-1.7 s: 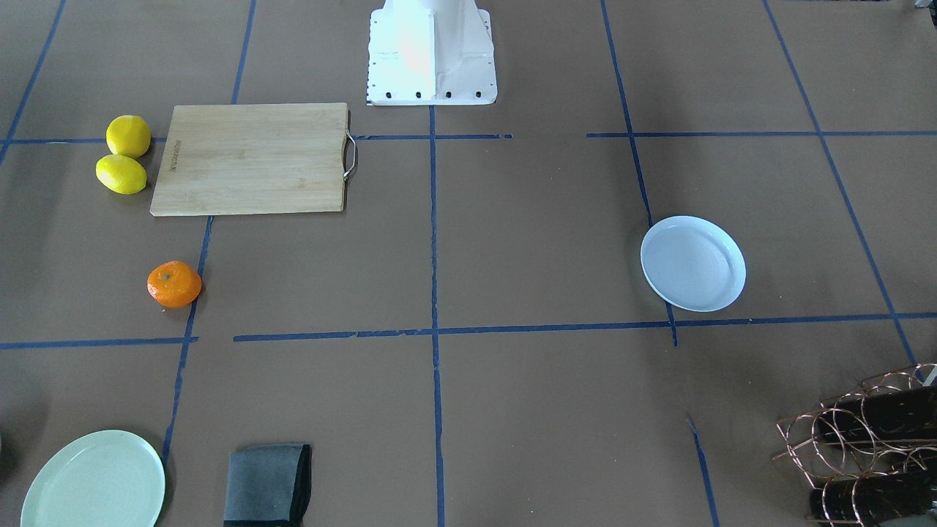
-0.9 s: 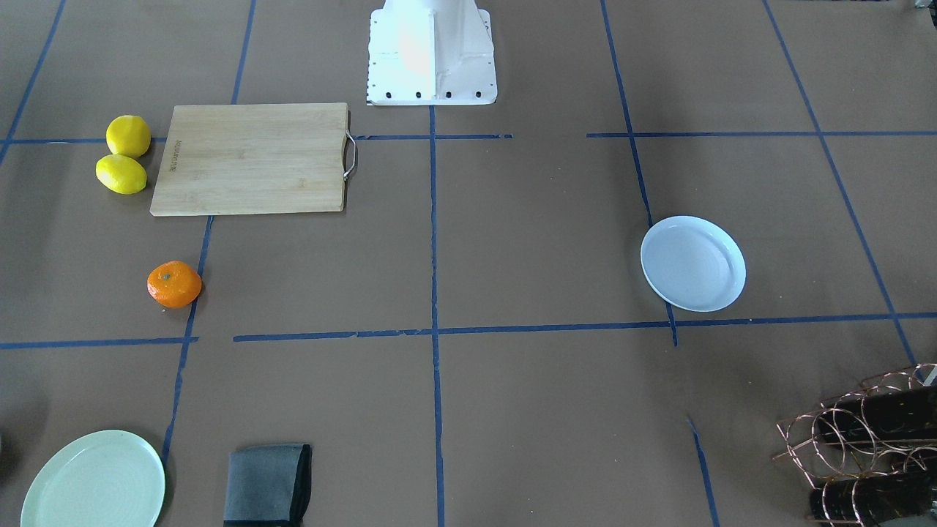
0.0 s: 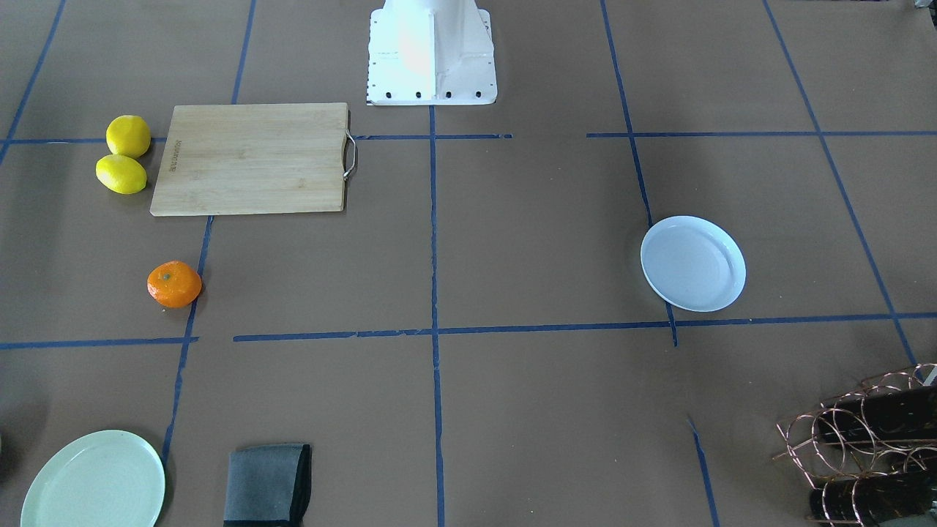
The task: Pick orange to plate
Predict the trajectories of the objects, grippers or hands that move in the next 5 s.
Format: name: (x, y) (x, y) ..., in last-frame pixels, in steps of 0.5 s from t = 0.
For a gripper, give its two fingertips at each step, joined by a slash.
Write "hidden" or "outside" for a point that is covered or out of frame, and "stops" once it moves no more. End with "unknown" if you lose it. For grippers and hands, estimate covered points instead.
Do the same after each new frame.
pale blue plate: (693, 263) (693, 263) (693, 263) (693, 263) (693, 263) (685, 264) (674, 266) (632, 268) (548, 270) (465, 273) (429, 274)
robot's left gripper: outside outside/(912, 199) (876, 250)/(820, 238) (799, 258)/(753, 257) (761, 260)/(722, 262) (745, 263)/(720, 264) (724, 264)/(723, 264) (676, 278)/(674, 278) (547, 282)/(546, 282) (484, 265)/(482, 265) (506, 258)/(476, 259)

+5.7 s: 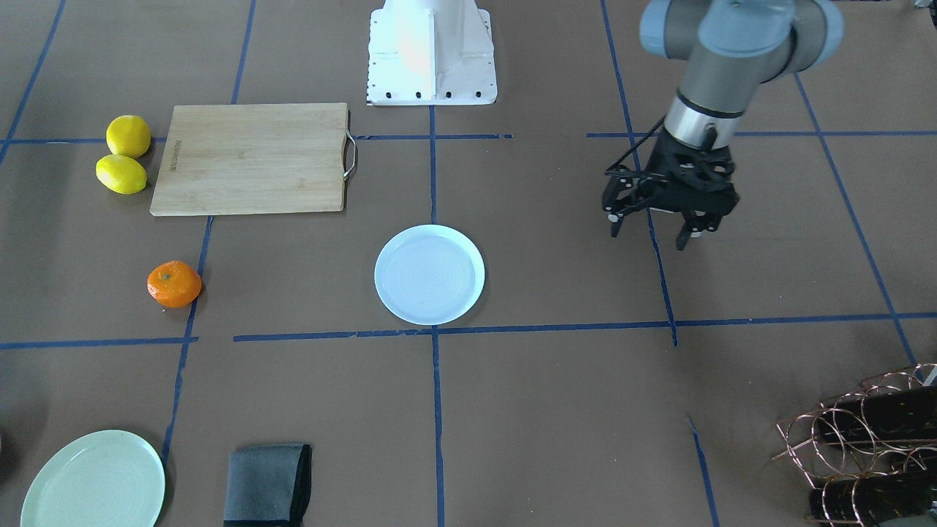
orange: (174, 284) (174, 284) (174, 284) (174, 284) (174, 284) (174, 284) (174, 284) (177, 284) (200, 285) (223, 285) (299, 282)
robot's left gripper: (675, 246)/(616, 233) (885, 235)/(816, 218) outside/(922, 184) outside/(934, 164) outside stops
robot's right gripper: outside outside outside outside outside (79, 237)/(12, 267) (182, 271)/(121, 293) (192, 283)/(135, 304) (201, 281)/(145, 301) (216, 286)/(173, 302) (344, 284)/(302, 297)

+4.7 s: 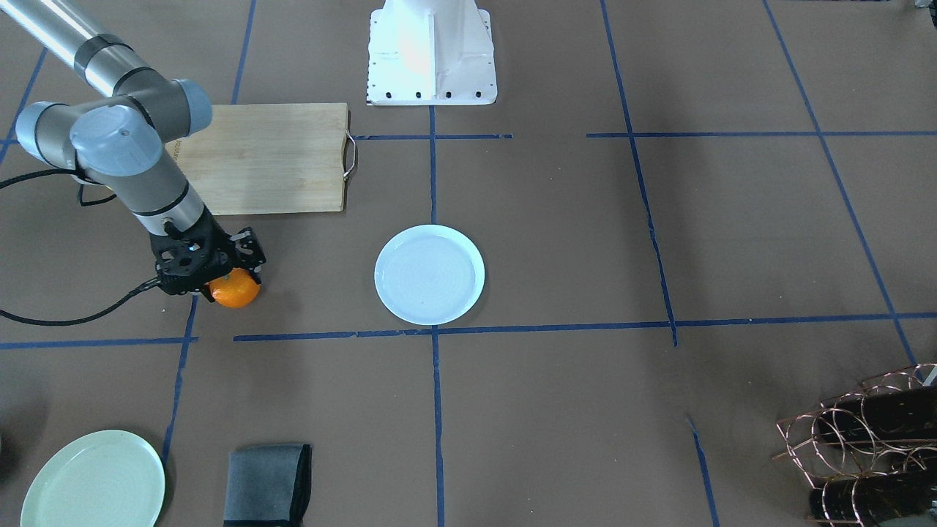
orange: (233, 285) (349, 279) (432, 275) stops
robot's right gripper: (256, 285)/(214, 301) (407, 286)/(364, 296) (454, 276)/(415, 284) (457, 272)/(409, 281) (414, 282)/(355, 297) (190, 285)/(114, 317) outside outside outside outside outside

